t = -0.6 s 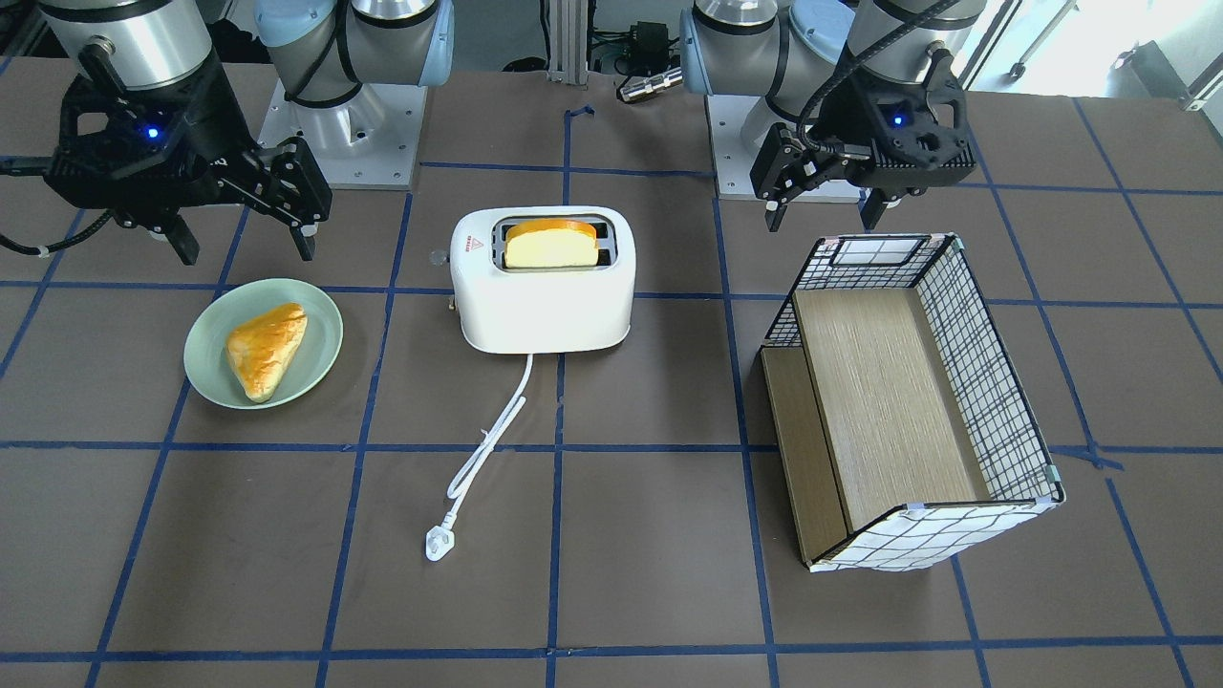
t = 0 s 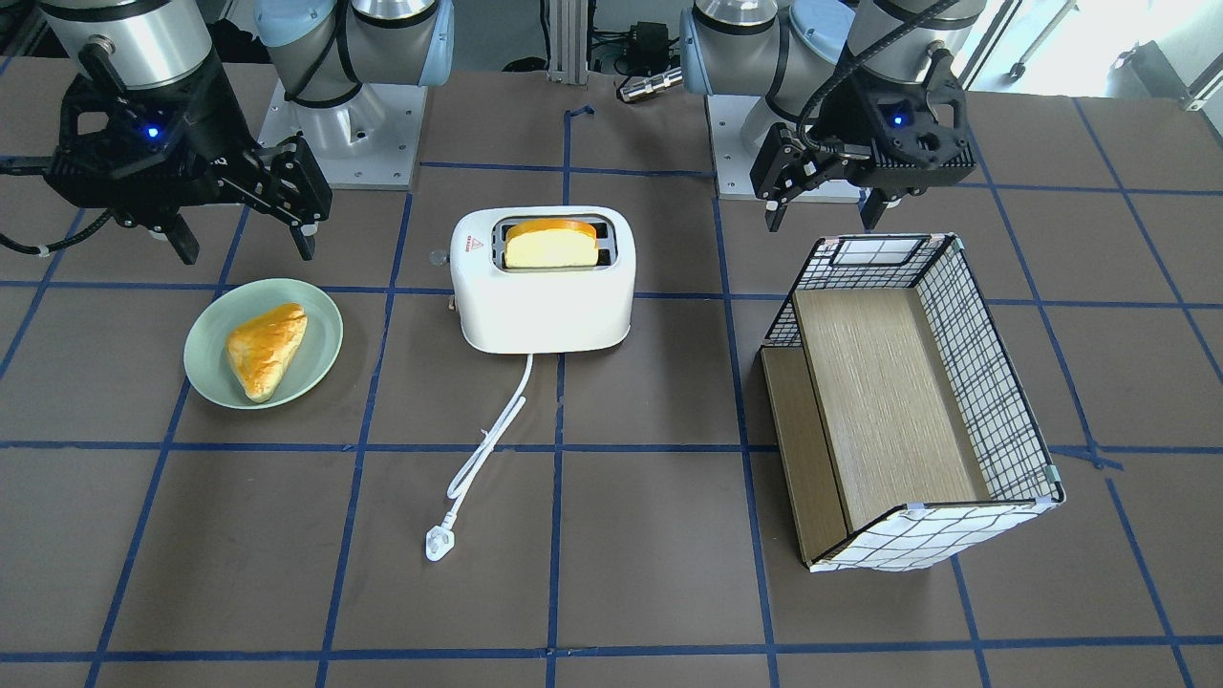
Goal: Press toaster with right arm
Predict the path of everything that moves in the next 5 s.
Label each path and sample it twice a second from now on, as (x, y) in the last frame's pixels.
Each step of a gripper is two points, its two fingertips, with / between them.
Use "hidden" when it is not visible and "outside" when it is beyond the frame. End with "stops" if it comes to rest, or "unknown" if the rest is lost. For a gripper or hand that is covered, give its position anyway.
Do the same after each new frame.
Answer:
robot's right gripper: (306, 254)/(198, 257) (306, 253)/(198, 256) (308, 249)/(201, 252) (336, 155)/(248, 148) (365, 130)/(341, 128) (371, 217)/(370, 217) (404, 250)/(404, 250) (434, 253)/(434, 253) stops

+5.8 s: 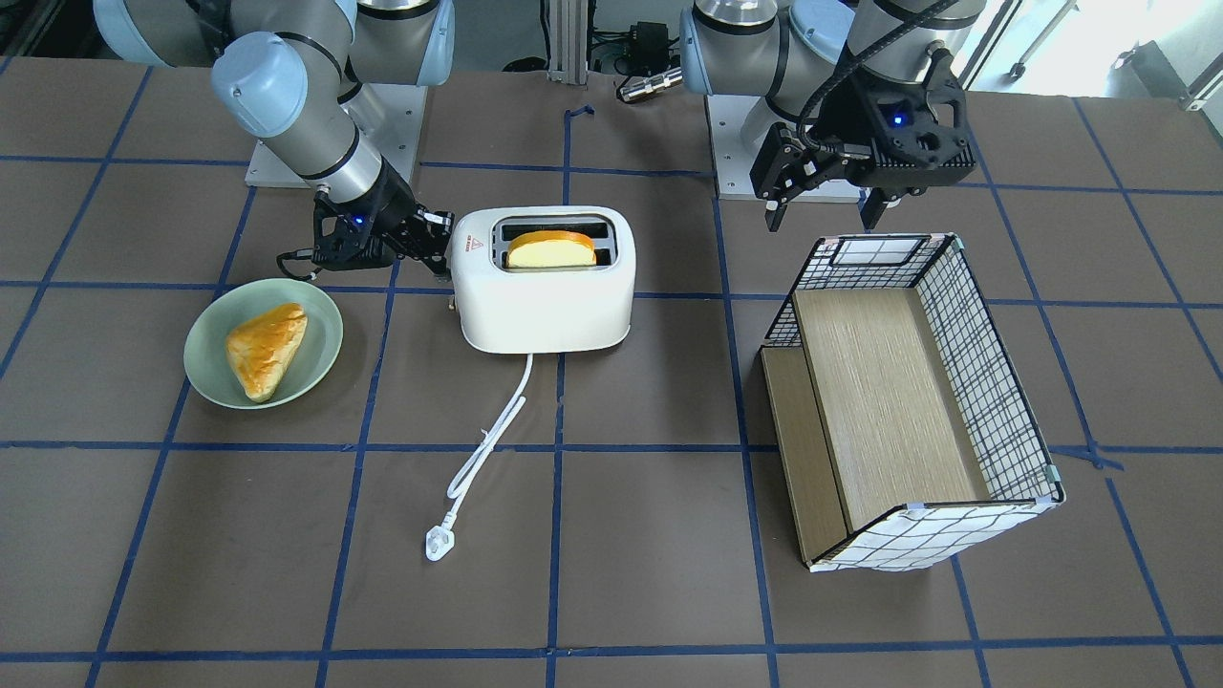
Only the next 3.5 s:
robot's right gripper: (441, 267)/(440, 267) (438, 268)/(437, 268) (416, 261)/(415, 261) (374, 248)/(368, 248) (349, 228)/(271, 231) (324, 221)/(222, 228) (313, 228)/(205, 237) (314, 233)/(207, 235)

